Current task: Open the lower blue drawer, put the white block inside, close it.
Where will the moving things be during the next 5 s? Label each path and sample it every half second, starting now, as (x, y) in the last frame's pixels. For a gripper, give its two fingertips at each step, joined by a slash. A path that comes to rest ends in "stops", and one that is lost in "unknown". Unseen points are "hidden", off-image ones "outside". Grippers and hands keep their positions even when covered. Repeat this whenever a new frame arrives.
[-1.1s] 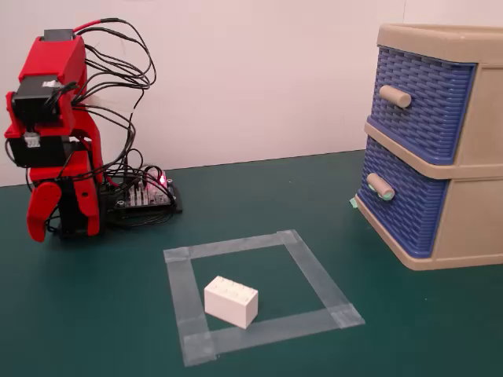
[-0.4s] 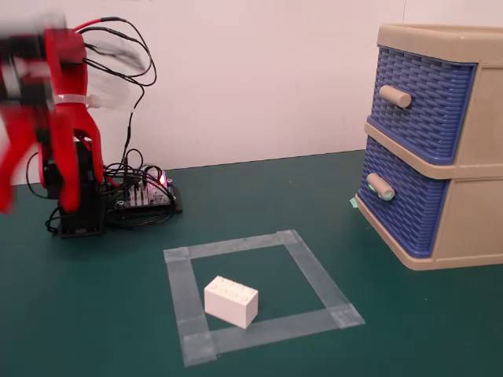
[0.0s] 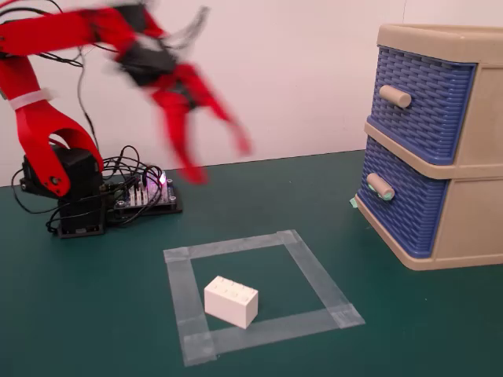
white block: (231, 302) (231, 302) (231, 302) (231, 302) (231, 302) (231, 302) (231, 302) (231, 302) (223, 291) (214, 279) (286, 229)
blue drawer with green-marked handle: (439, 192) (439, 192) (439, 192) (422, 193) (406, 194) (395, 195) (386, 195) (376, 196) stops
red robot gripper: (200, 181)/(247, 153) (303, 210)/(317, 165) (371, 214)/(381, 170) (355, 208)/(365, 174) (339, 201)/(350, 178) (300, 226)/(317, 204) (254, 259)/(280, 236) (208, 293)/(243, 267) (200, 301)/(234, 278) (201, 302)/(231, 283) (272, 232)/(300, 209)

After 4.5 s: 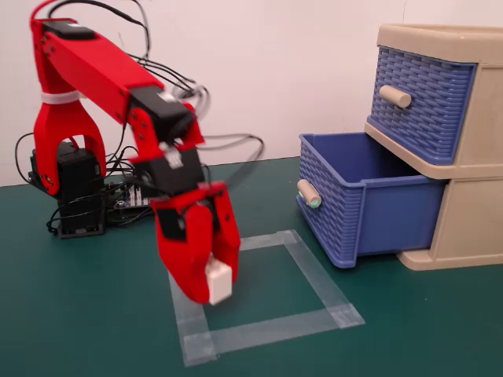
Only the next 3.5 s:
white block: (214, 279) (286, 229) (358, 178) hidden hidden hidden hidden hidden
blue drawer with green-marked handle: (374, 196) (374, 196) (374, 196) (380, 196) (401, 194) (439, 192) stops
red robot gripper: (201, 302)/(231, 283) (272, 232)/(300, 209) (342, 163)/(369, 136) (307, 192)/(342, 169) (288, 190)/(329, 169) (241, 167)/(289, 148) (33, 233)/(95, 231) (40, 238)/(95, 229)

